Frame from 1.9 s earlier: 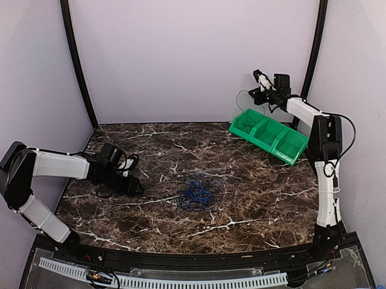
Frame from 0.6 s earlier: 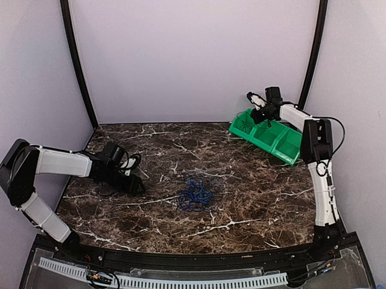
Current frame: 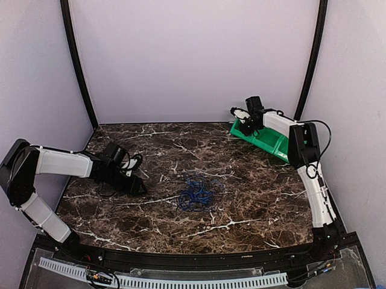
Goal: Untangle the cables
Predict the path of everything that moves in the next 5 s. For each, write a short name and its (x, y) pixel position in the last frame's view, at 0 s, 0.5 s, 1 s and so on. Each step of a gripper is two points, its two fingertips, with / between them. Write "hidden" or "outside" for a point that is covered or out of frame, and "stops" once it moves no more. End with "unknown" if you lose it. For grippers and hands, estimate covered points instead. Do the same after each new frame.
robot's left gripper: (136, 190)/(146, 192) (137, 190)/(147, 192) (138, 189)/(148, 190) (139, 188)/(149, 190) (138, 188)/(149, 190) (138, 189)/(149, 191) (138, 186)/(148, 189) (155, 167)/(165, 170) (184, 170)/(194, 173) (186, 179)/(194, 182) (188, 176)/(193, 178)
robot's right gripper: (242, 129)/(245, 127) (248, 114)/(253, 109) (242, 121)/(249, 116) (237, 118)/(244, 113) (240, 121)/(244, 119) (247, 125)/(249, 124) (250, 112)/(257, 110) (247, 126)/(255, 122) (246, 158)/(250, 152) (226, 177)/(228, 170) (217, 190)/(217, 183)

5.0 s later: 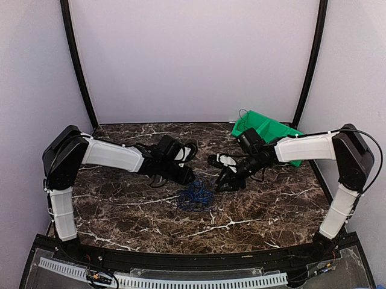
thin black cable: (200, 189) (200, 189) (198, 187) (195, 183) (191, 181) (179, 169) (156, 126) (126, 103) (118, 104) (145, 144) (148, 163)
light blue cable: (200, 190) (200, 190) (199, 190) (198, 187) (194, 187) (188, 189) (182, 190) stops
dark blue cable: (194, 200) (194, 200) (194, 200) (193, 200) (190, 200) (183, 202) (180, 202) stops
robot's left gripper: (188, 176)/(194, 178) (192, 177)/(193, 177) (190, 169)/(190, 169) (183, 163)/(183, 163) (178, 158)/(178, 158) (164, 137)/(164, 137) (121, 68)/(121, 68) (92, 35)/(92, 35) (57, 25)/(57, 25) (111, 102)/(111, 102) (121, 134)/(121, 134)
robot's right gripper: (217, 190)/(217, 183) (217, 189)/(218, 183) (213, 179)/(215, 168) (194, 154)/(195, 143) (187, 175)/(185, 165) (184, 187)/(184, 183) (183, 191)/(185, 188) (183, 190)/(185, 185) (185, 192)/(187, 187) (191, 186)/(194, 176) (178, 174)/(180, 163)

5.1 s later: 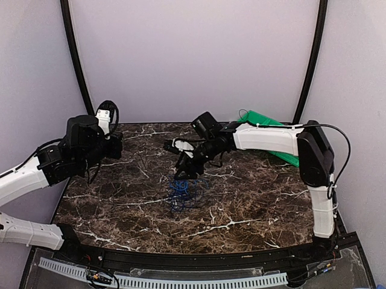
thin black cable: (148, 165) (148, 168) (147, 168) (148, 170) (150, 176) (154, 181) (157, 182) (158, 182) (152, 171) (144, 162) (144, 166)
light blue cable: (182, 188) (174, 186) (171, 177) (175, 175) (182, 181) (183, 183) (183, 183) (182, 186) (168, 175) (156, 162) (158, 167)
dark blue cable: (180, 200) (177, 204) (173, 204) (173, 202) (174, 203) (174, 203) (174, 203) (173, 203) (170, 202) (167, 200) (166, 200)
robot's left gripper: (121, 134)/(121, 134) (123, 139)/(123, 139) (130, 144)/(130, 144) (110, 129)/(114, 130) (134, 148)/(148, 148) (155, 169)/(161, 161) (168, 168)/(169, 156) (174, 156)/(174, 155) (161, 140)/(161, 140) (151, 120)/(151, 119) (156, 131)/(156, 130)
robot's right gripper: (175, 180)/(177, 168) (170, 188)/(170, 188) (155, 139)/(155, 138) (176, 171)/(176, 171) (175, 170)/(175, 169) (176, 171)/(176, 170) (175, 171)/(175, 170) (175, 173)/(175, 171) (178, 182)/(180, 179) (181, 177)/(184, 171) (176, 165)/(178, 151)

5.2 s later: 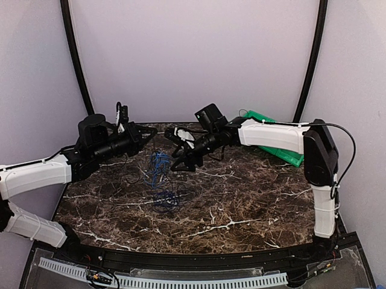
thin black cable: (144, 166) (144, 166) (134, 152) (127, 144) (130, 160) (133, 172) (133, 172) (133, 169) (133, 147) (132, 126) (132, 144)
light blue cable: (158, 167) (155, 172) (152, 166) (141, 158) (144, 172) (148, 183) (148, 183) (148, 177) (147, 148) (145, 124) (147, 145)
dark blue cable: (166, 200) (166, 200) (166, 200) (158, 192) (156, 191) (156, 193) (156, 193) (156, 193) hidden (172, 182) (188, 192)
robot's left gripper: (156, 131)/(156, 131) (155, 131)/(156, 131) (147, 119)/(147, 119) (129, 91)/(129, 91) (143, 141)/(143, 141) (143, 144)/(143, 144) (143, 143)/(143, 142) (142, 143)/(142, 142) (136, 115)/(136, 115) (115, 46)/(116, 46) (117, 73)/(117, 72)
robot's right gripper: (172, 170)/(173, 157) (164, 165)/(164, 164) (159, 159)/(159, 159) (182, 182)/(184, 179) (176, 167)/(177, 159) (156, 192)/(155, 176) (152, 196)/(150, 181) (150, 196)/(148, 180) (156, 192)/(155, 186) (178, 194)/(178, 193) (197, 194)/(197, 190)

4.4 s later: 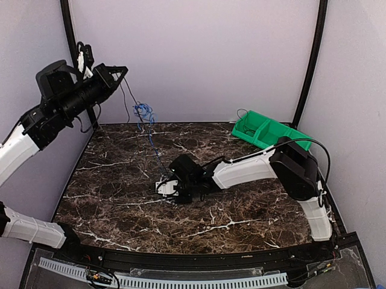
thin black cable: (132, 122) (132, 140) (131, 157) (135, 171) (137, 180) (137, 180) (137, 180) (135, 174) (117, 139) (98, 102) (121, 106)
light blue cable: (145, 118) (146, 140) (148, 161) (153, 178) (157, 184) (156, 186) (155, 188) (154, 186) (155, 181) (157, 183) (157, 186)
dark blue cable: (168, 179) (184, 189) (201, 199) (189, 192) (188, 190) (188, 190) (189, 191) (193, 193) (200, 193) (203, 191) (203, 190)
robot's left gripper: (125, 69)/(125, 68) (107, 49)/(107, 49) (143, 129)/(143, 129) (154, 155)/(154, 155) (154, 160)/(154, 160) (154, 164)/(155, 164) (154, 165)/(154, 165) (151, 161)/(151, 161) (101, 69)/(101, 69) (98, 60)/(98, 60) (130, 79)/(130, 79)
robot's right gripper: (172, 194)/(172, 193) (192, 190)/(192, 190) (198, 202)/(195, 191) (181, 173)/(181, 163) (199, 186)/(200, 176) (168, 176)/(170, 168) (159, 186)/(160, 181) (160, 186)/(160, 186) (184, 179)/(184, 179) (185, 178)/(185, 177) (180, 140)/(184, 129)

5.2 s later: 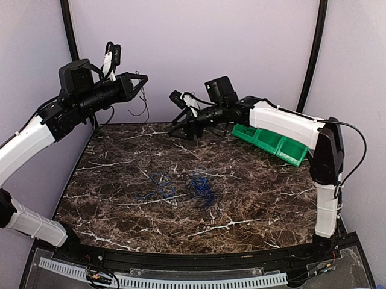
thin black cable: (143, 114) (156, 108) (155, 107) (151, 110) (199, 96) (211, 76) (198, 91) (225, 89) (235, 102) (244, 115) (246, 122)
light blue cable: (158, 188) (158, 188) (158, 188) (158, 188) (177, 174) (195, 172) (199, 174) stops
robot's left gripper: (147, 78)/(147, 78) (158, 67)/(158, 67) (157, 64)/(157, 64) (146, 71)/(147, 71) (140, 130)/(149, 127) (161, 153)/(170, 151) (192, 158)/(199, 158) (189, 178)/(194, 177) (181, 171)/(187, 170) (177, 176)/(184, 175) (177, 176)/(184, 176)
robot's right gripper: (169, 135)/(173, 124) (158, 131)/(165, 122) (152, 133)/(156, 126) (161, 126)/(161, 126) (203, 58)/(203, 58) (217, 48)/(217, 48) (214, 60)/(215, 60) (237, 62)/(238, 61) (262, 81)/(262, 81) (256, 108)/(256, 108) (251, 122)/(252, 122)

